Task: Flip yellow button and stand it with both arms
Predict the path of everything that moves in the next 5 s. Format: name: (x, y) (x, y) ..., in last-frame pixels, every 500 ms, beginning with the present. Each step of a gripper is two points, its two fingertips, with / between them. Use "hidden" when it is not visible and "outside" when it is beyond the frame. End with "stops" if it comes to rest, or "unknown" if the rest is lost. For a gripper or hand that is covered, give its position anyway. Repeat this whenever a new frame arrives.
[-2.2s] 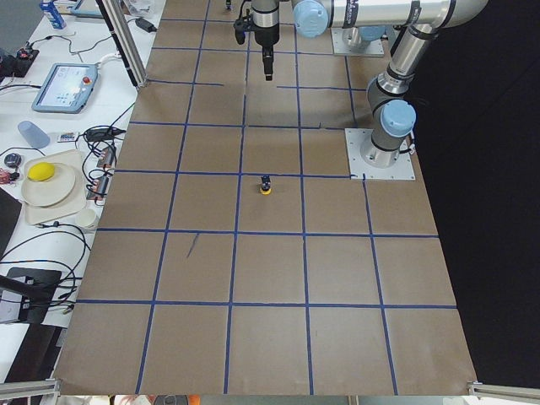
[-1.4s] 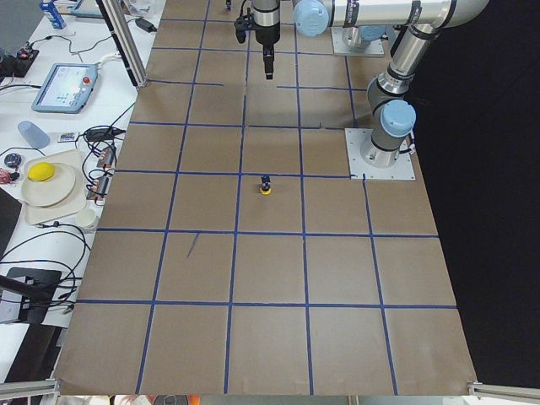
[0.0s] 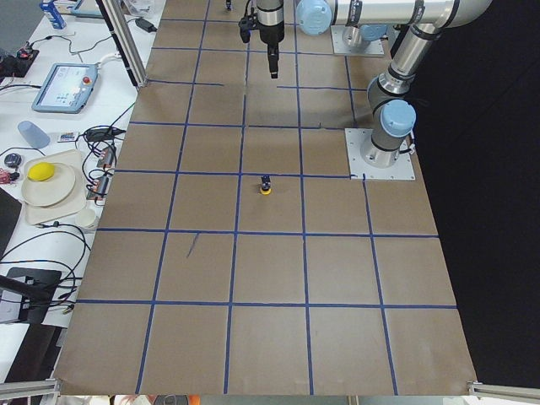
robot's left gripper: (275, 78)/(274, 61) (274, 80)/(273, 63) (274, 80)/(273, 63) (274, 80)/(273, 63) (268, 92)/(270, 74) (263, 118)/(271, 98) (261, 154)/(277, 136) (262, 172)/(283, 157) (260, 183)/(282, 172) (258, 188)/(280, 179) (256, 188)/(278, 180)

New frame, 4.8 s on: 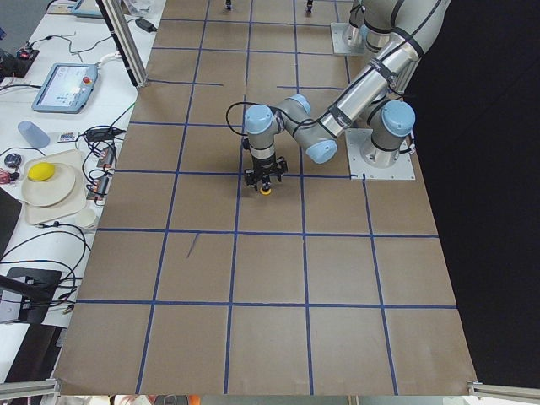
yellow and black push button: (265, 186) (264, 185) (263, 184) (262, 181) (255, 150) (250, 114) (246, 69) (243, 27) (242, 20) (241, 12) (240, 5)
robot's left gripper: (257, 189)/(278, 181) (256, 187)/(277, 180) (262, 186)/(272, 183) (260, 183)/(267, 180) (253, 161)/(259, 155) (254, 115)/(255, 107) (253, 70)/(250, 61) (250, 36)/(245, 28) (246, 24)/(241, 17) (245, 13)/(239, 7) (248, 10)/(242, 4)

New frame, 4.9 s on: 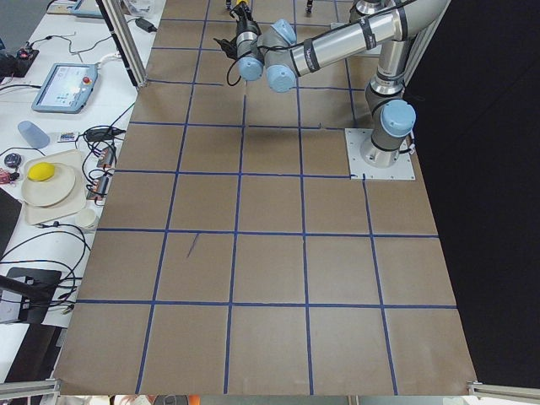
robot's left gripper: (247, 10)/(241, 4) (249, 6)/outside (251, 2)/outside outside outside outside outside outside outside (263, 6)/outside (256, 47)/(240, 27)

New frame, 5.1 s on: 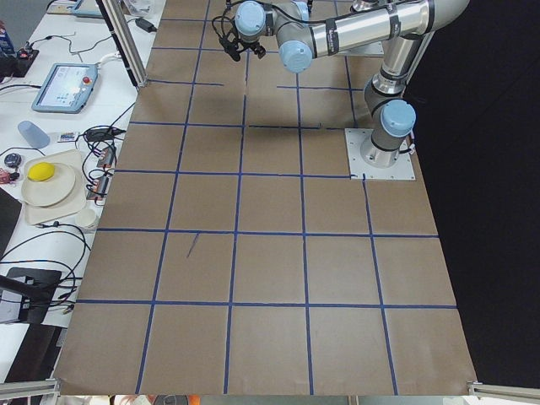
robot's left gripper: (255, 54)/(240, 34) (261, 92)/(256, 73) (273, 100)/(271, 84) (275, 94)/(274, 78) (276, 90)/(276, 75) (277, 89)/(277, 74) stops

